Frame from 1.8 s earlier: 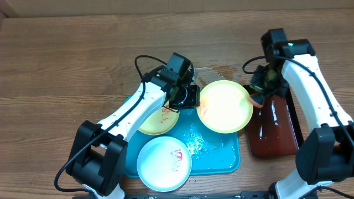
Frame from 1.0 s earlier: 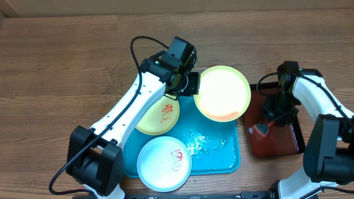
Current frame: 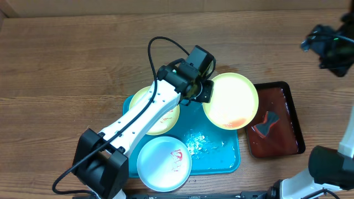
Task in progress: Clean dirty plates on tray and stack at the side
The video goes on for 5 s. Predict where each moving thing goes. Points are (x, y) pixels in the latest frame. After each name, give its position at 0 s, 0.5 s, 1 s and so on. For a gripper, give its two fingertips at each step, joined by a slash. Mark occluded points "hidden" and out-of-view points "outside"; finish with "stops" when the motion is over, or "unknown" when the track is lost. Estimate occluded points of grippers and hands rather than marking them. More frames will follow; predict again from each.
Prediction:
yellow plate: (231, 101) (254, 92) (267, 92) (269, 93) (269, 93) (271, 88) (271, 87) (269, 90) (267, 93) (264, 95) (252, 91)
robot's left gripper: (206, 93)/(206, 93) (230, 78)/(230, 78) (245, 80)/(245, 80) (255, 75)/(255, 75) (262, 78)/(262, 78) (266, 68)/(266, 68) (263, 66)/(263, 66) (263, 66)/(263, 66) (262, 72)/(262, 72) (254, 68)/(255, 68) (247, 73)/(247, 73)
robot's right gripper: (305, 46)/(327, 62) (308, 34)/(330, 51) (306, 31)/(329, 46) (306, 28)/(331, 43) (310, 26)/(335, 43) (308, 23)/(334, 41) stops

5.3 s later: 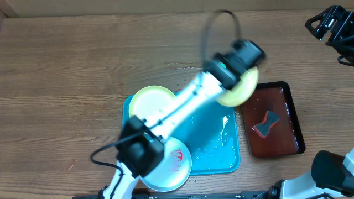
yellow plate: (236, 84) (177, 43) (121, 56) (83, 79) (78, 92) (78, 99) stops
yellow plate: (154, 110) (154, 110) (154, 110) (154, 110) (154, 110) (154, 110) (154, 110) (154, 110) (154, 110) (158, 109) (167, 109)
robot's left gripper: (218, 64)/(218, 65) (149, 34)/(149, 33) (94, 67)/(94, 67) (65, 102)/(65, 102) (64, 116)/(64, 115) (64, 118)/(69, 104) (87, 98)/(100, 89) (125, 109)/(141, 105) (121, 109)/(136, 105) (131, 113)/(139, 111) (140, 111)/(140, 111)
robot's right gripper: (306, 25)/(332, 42) (304, 31)/(329, 49) (287, 46)/(311, 63) (271, 48)/(296, 62) (272, 52)/(297, 65) (272, 52)/(297, 66) (273, 53)/(298, 66) (268, 63)/(294, 76) (255, 78)/(280, 90) (254, 81)/(279, 92) (255, 81)/(278, 92)

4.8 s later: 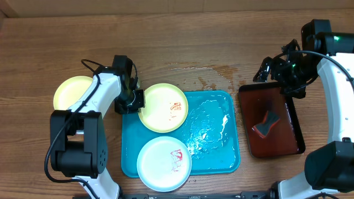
yellow plate: (163, 108) (175, 110) (179, 113) (183, 116) (187, 117) (192, 115) (193, 114) (192, 115) (189, 116) stops
robot's left gripper: (139, 111)/(139, 111) (151, 109)/(151, 109) (151, 111)/(162, 112) (160, 115)/(161, 115) (166, 116)/(166, 116) (171, 114)/(171, 114) (170, 114)/(170, 114) (172, 114)/(172, 114) (167, 115)/(167, 115) stops
robot's right gripper: (254, 81)/(279, 92) (256, 81)/(279, 92) (256, 83)/(279, 93) (256, 83)/(279, 94) (257, 84)/(279, 94) (257, 84)/(278, 94) (257, 84)/(278, 93) (255, 81)/(275, 91) (255, 79)/(275, 89) (261, 91)/(280, 101) (253, 116)/(267, 125)

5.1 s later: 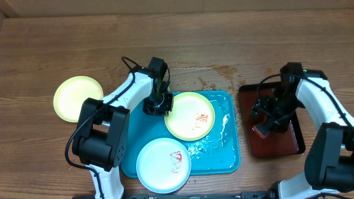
yellow plate: (190, 116) (190, 116) (191, 116) (191, 116) (191, 116) (193, 116) (201, 116) stops
red and dark green sponge: (266, 124) (265, 125) (264, 123) (261, 116) (257, 108) (228, 112) (203, 116) (215, 123) (213, 120) (208, 124) (212, 120)
robot's left gripper: (167, 115)/(167, 115) (168, 114)/(168, 114) (169, 113)/(169, 113) (169, 114)/(169, 114) (169, 114)/(169, 114) (170, 114)/(170, 114) (179, 114)/(179, 114) stops
robot's right gripper: (250, 118)/(268, 131) (255, 114)/(268, 128) (262, 120)/(272, 131) (265, 126)/(266, 126) (258, 109)/(258, 109) (225, 115)/(225, 115) (204, 115)/(204, 115) (223, 125)/(223, 125) (211, 118)/(211, 118) (206, 126)/(206, 126) (217, 118)/(217, 118)

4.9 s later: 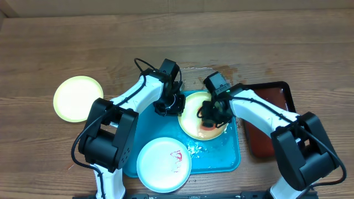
red and dark green sponge: (209, 120) (223, 121) (223, 120) (224, 120) (225, 119) (207, 132) (192, 127) (198, 109) (211, 110) (220, 114) (207, 119)
robot's right gripper: (211, 120)/(211, 120) (225, 121)/(225, 121) (208, 112)/(208, 112) (209, 111)/(209, 111) (229, 120)/(229, 120) (208, 133)/(208, 133) (192, 128)/(192, 128) (200, 109)/(200, 109) (216, 111)/(216, 111) (225, 116)/(225, 116) (209, 123)/(209, 123)

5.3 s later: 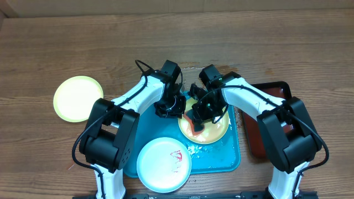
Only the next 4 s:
red and dark green sponge: (194, 122) (212, 116) (219, 115) (215, 116) (218, 109) (247, 103) (256, 110) (253, 120) (253, 121)
black tray of red liquid: (272, 119) (272, 119) (270, 118) (267, 116) (266, 115) stops
robot's right gripper: (195, 123)/(195, 123) (215, 113)/(215, 113) (229, 124)/(229, 124) (212, 115)/(212, 115) (215, 111)/(215, 111) (253, 99)/(253, 99) (262, 103)/(262, 103) (255, 117)/(255, 118) (243, 115)/(268, 125)

